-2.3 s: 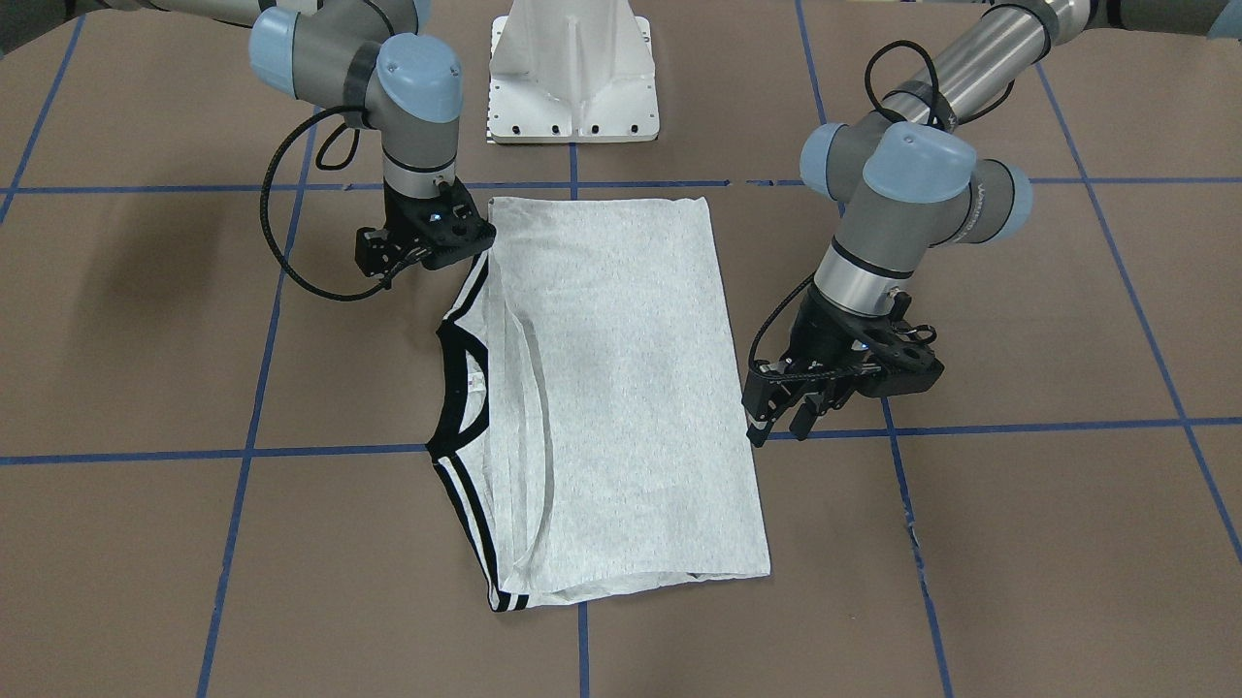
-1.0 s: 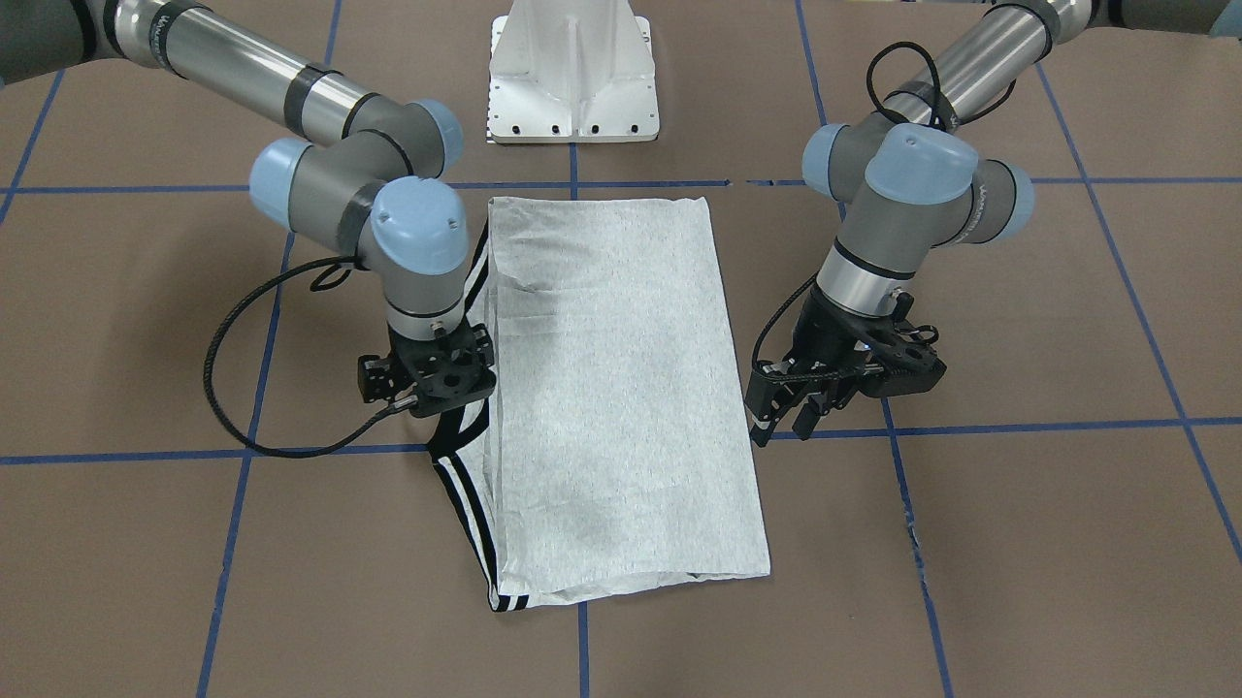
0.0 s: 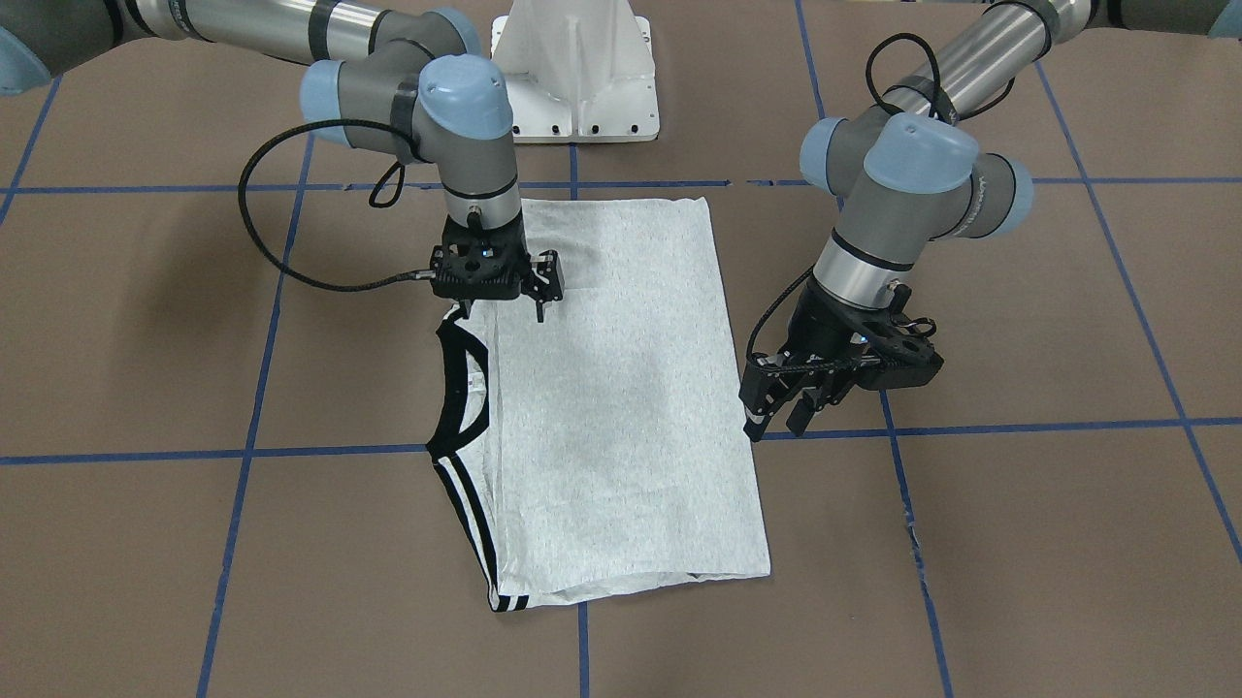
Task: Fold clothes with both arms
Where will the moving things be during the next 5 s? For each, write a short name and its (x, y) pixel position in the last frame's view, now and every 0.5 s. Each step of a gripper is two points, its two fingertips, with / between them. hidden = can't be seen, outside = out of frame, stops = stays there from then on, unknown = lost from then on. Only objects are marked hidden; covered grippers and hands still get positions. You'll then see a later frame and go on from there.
robot's right gripper: (537, 319)/(469, 317) (551, 261)/(496, 245) (550, 231)/(503, 213) (533, 216)/(487, 197) (535, 218)/(489, 200) (540, 227)/(494, 209) (538, 231)/(492, 212) (538, 229)/(492, 210) (536, 228)/(491, 209) (532, 229)/(493, 212) (524, 228)/(499, 218)

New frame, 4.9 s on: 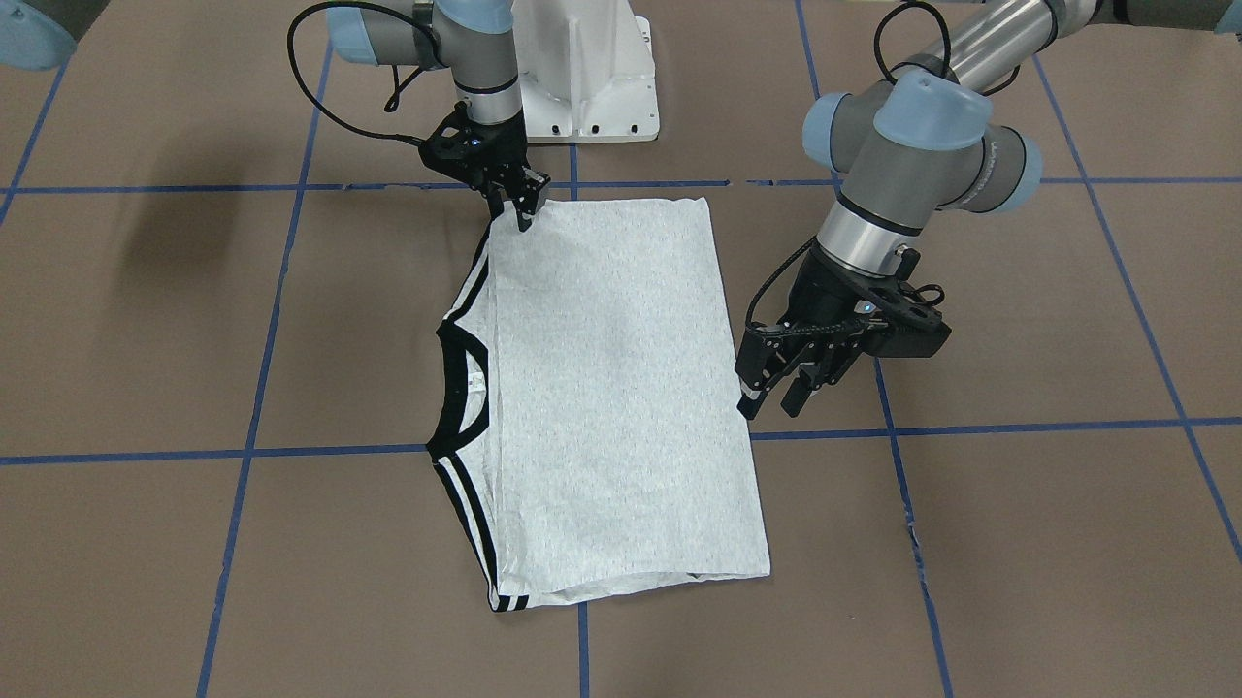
grey T-shirt with black trim: (598, 401) (598, 401) (597, 400) (595, 397) (593, 393) (590, 386) (585, 375) stops
robot's left gripper: (785, 415)/(744, 417) (788, 409)/(748, 410) (789, 408)/(748, 410) (788, 407)/(747, 408) (751, 359)/(713, 360) (711, 248)/(679, 248) (679, 198)/(651, 205) (688, 184)/(659, 195) (696, 177)/(667, 190) (698, 176)/(676, 186) (696, 181)/(681, 188)
robot's right gripper: (524, 229)/(499, 218) (520, 228)/(501, 219) (516, 230)/(502, 224) (513, 230)/(509, 228) (512, 219)/(507, 217) (507, 202)/(502, 199) (506, 193)/(502, 191) stops

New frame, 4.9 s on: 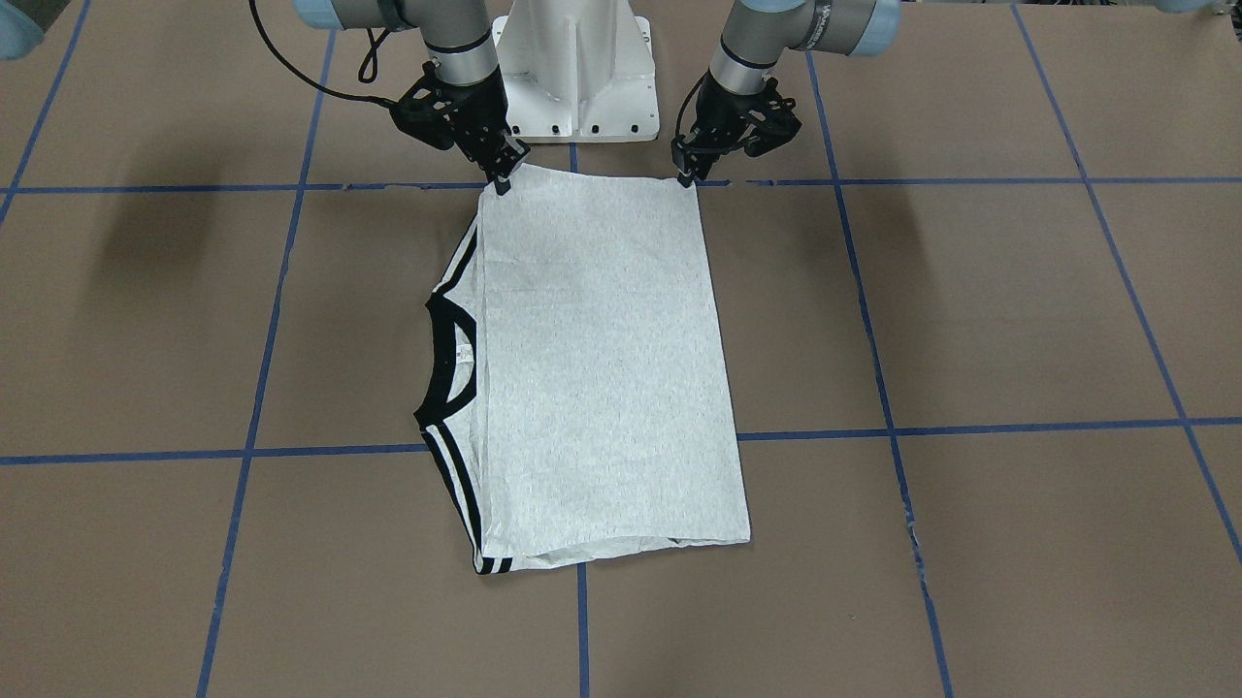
grey T-shirt with black trim: (584, 372) (584, 372) (584, 372) (584, 372) (581, 366) (572, 346) (565, 337) (560, 333) (555, 332) (556, 353) (557, 375)
robot's left gripper: (696, 180)/(681, 187) (696, 183)/(681, 190) (697, 184)/(682, 190) (696, 184)/(682, 190) (687, 185)/(685, 186) (674, 165)/(673, 165) (657, 125)/(657, 125) (648, 123)/(647, 123) (654, 185)/(653, 185) (666, 253)/(665, 253) (672, 289)/(671, 289)
robot's right gripper: (503, 192)/(499, 190) (504, 191)/(500, 189) (504, 191)/(500, 189) (504, 191)/(500, 189) (504, 191)/(500, 189) (499, 180)/(495, 178) (480, 134)/(476, 132) (463, 147)/(459, 144) (470, 212)/(466, 209) (463, 282)/(459, 279) (469, 352)/(464, 348)

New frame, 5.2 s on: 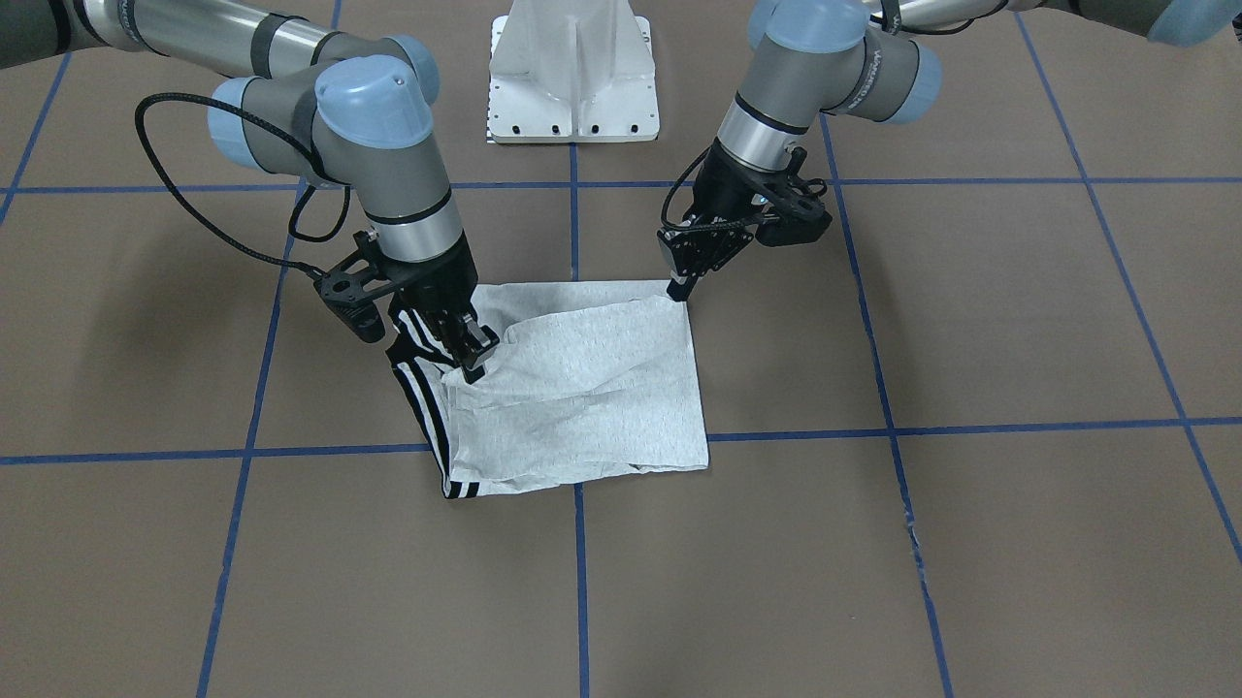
robot's left gripper: (674, 299)/(673, 300) (677, 312)/(676, 312) (694, 384)/(691, 385) (759, 485)/(736, 492) (788, 484)/(758, 488) (841, 436)/(810, 433) (1034, 425)/(996, 414) outside outside outside outside
robot's right gripper: (475, 377)/(471, 373) (478, 398)/(474, 395) (470, 418)/(461, 410) (423, 532)/(378, 493) (354, 536)/(296, 500) (314, 475)/(252, 450) (138, 441)/(67, 431) outside outside outside outside

